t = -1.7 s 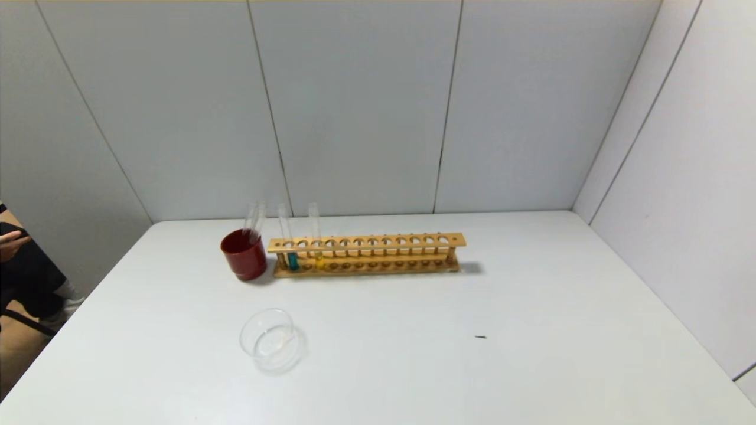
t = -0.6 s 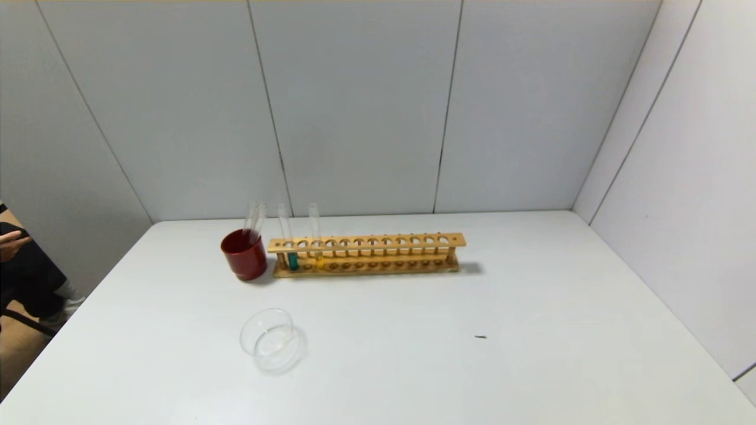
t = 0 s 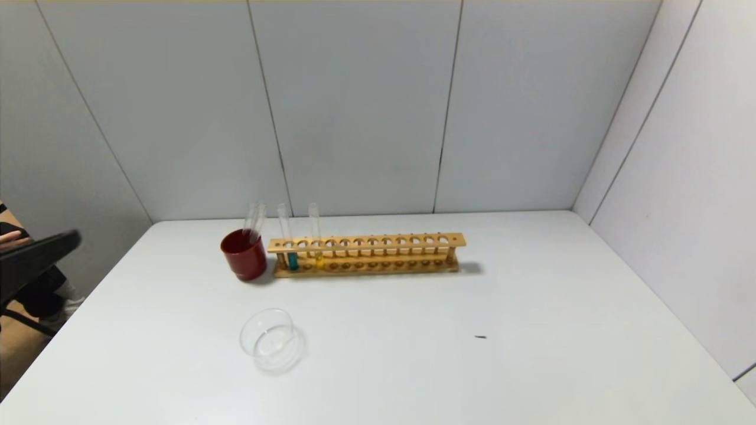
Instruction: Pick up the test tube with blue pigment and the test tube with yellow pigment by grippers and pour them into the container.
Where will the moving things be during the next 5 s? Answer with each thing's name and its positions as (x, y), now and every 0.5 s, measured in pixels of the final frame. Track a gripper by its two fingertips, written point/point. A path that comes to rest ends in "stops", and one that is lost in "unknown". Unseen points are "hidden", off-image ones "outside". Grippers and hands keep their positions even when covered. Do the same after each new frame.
robot's left gripper: outside/(78, 224) (162, 207)/(219, 209) (217, 228)/(266, 232) (243, 238)/(287, 242) (257, 234)/(300, 237) (263, 230)/(305, 233) (267, 229)/(308, 231) (267, 226)/(308, 228) (271, 225)/(309, 227) (287, 227)/(297, 227) (287, 218)/(294, 218)

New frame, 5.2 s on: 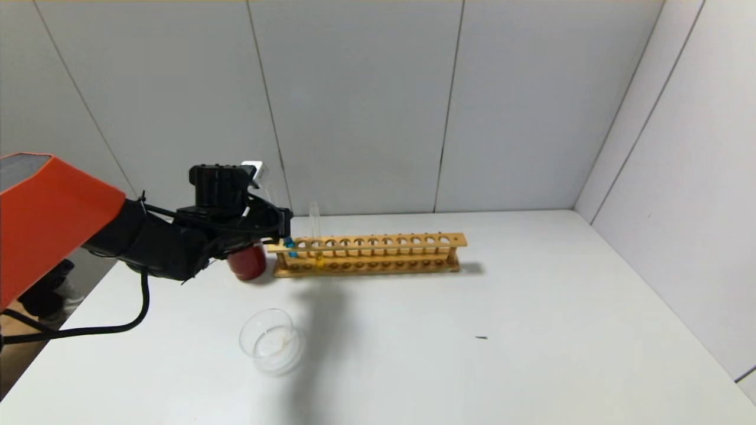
test tube with blue pigment: (279, 223) (274, 201) (269, 179) (222, 214) (187, 261) (190, 274) (203, 274) (216, 274) (226, 273) (229, 271) (234, 272)
robot's left gripper: (286, 210)/(293, 210) (284, 186)/(291, 187) (273, 166)/(281, 167) (228, 198)/(237, 202) (192, 250)/(198, 260) (198, 265)/(199, 276) (213, 263)/(212, 273) (234, 268)/(231, 277) (238, 266)/(235, 274) (240, 265)/(237, 273) (246, 262)/(242, 269)

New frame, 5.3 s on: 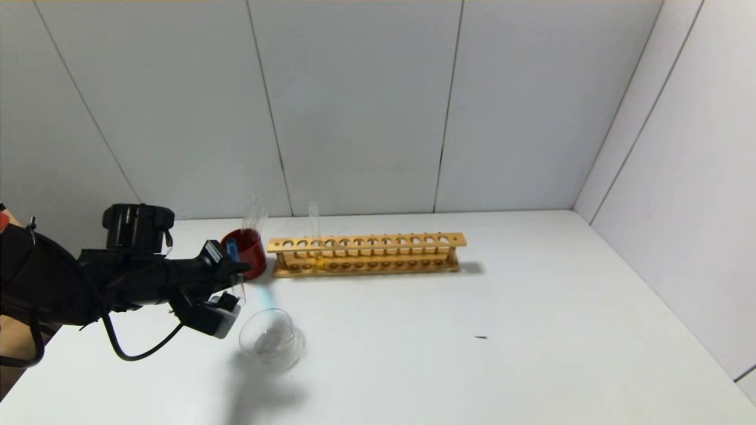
test tube with blue pigment: (237, 273) (240, 271) (242, 270) (243, 267) (248, 265) (253, 260) (253, 257) (252, 255) (249, 249) (247, 245) (246, 242)
robot's left gripper: (248, 267)/(244, 274) (248, 274)/(244, 280) (254, 269)/(249, 275) (253, 265)/(248, 270) (259, 265)/(253, 270) (264, 263)/(258, 268) (265, 256)/(259, 261) (265, 257)/(259, 261) (263, 251)/(256, 255) (259, 242)/(253, 246) (258, 240)/(252, 244)

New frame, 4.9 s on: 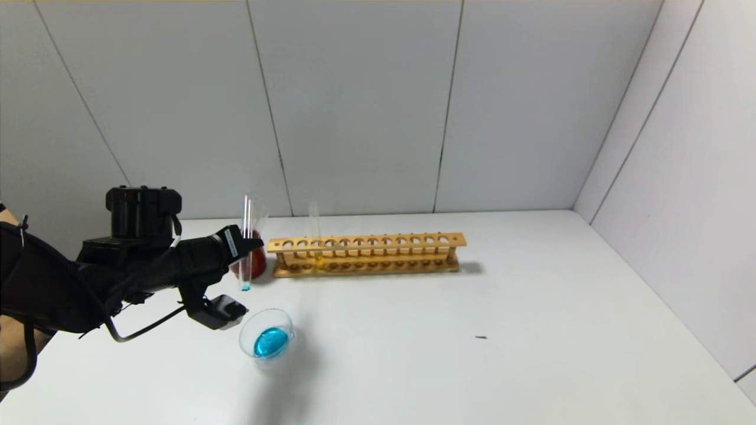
test tube with blue pigment: (247, 243) (245, 239) (240, 242) (235, 243) (217, 213) (185, 206) (197, 205) (209, 204) (218, 209) (225, 219) (231, 223)
robot's left gripper: (259, 241)/(253, 245) (257, 238)/(251, 241) (256, 231)/(250, 234) (246, 238)/(243, 245) (227, 200)/(232, 208) (189, 193)/(197, 196) (192, 180)/(200, 181) (211, 190)/(218, 191) (221, 201)/(228, 202) (228, 210)/(234, 210) (228, 209)/(238, 211)

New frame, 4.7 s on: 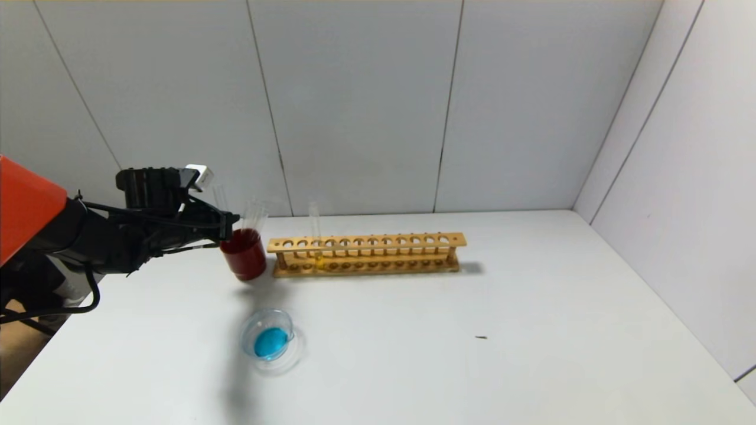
robot's left gripper: (229, 212)/(235, 213) (224, 210)/(242, 212) (212, 204)/(252, 210) (205, 201)/(247, 206) (196, 186)/(240, 192) (175, 146)/(225, 152) (235, 174)/(286, 191) (279, 205)/(327, 223) (299, 219)/(344, 230) (310, 225)/(352, 235) (307, 226)/(348, 234)

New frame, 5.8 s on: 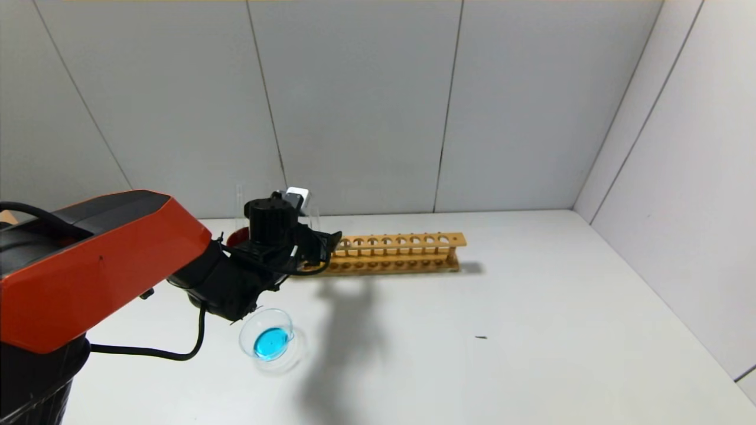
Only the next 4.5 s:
test tube with yellow pigment: (317, 236) (317, 236) (316, 226) (309, 186) (289, 168) (268, 196) (246, 223) (229, 249) (231, 260) (234, 262)
robot's left gripper: (308, 224)/(340, 230) (320, 228)/(327, 229) (320, 220)/(327, 222) (316, 172)/(323, 174) (292, 157)/(300, 160) (227, 192)/(231, 200) (228, 222)/(227, 231) (236, 240)/(234, 247) (239, 255)/(236, 262) (244, 258)/(240, 265)

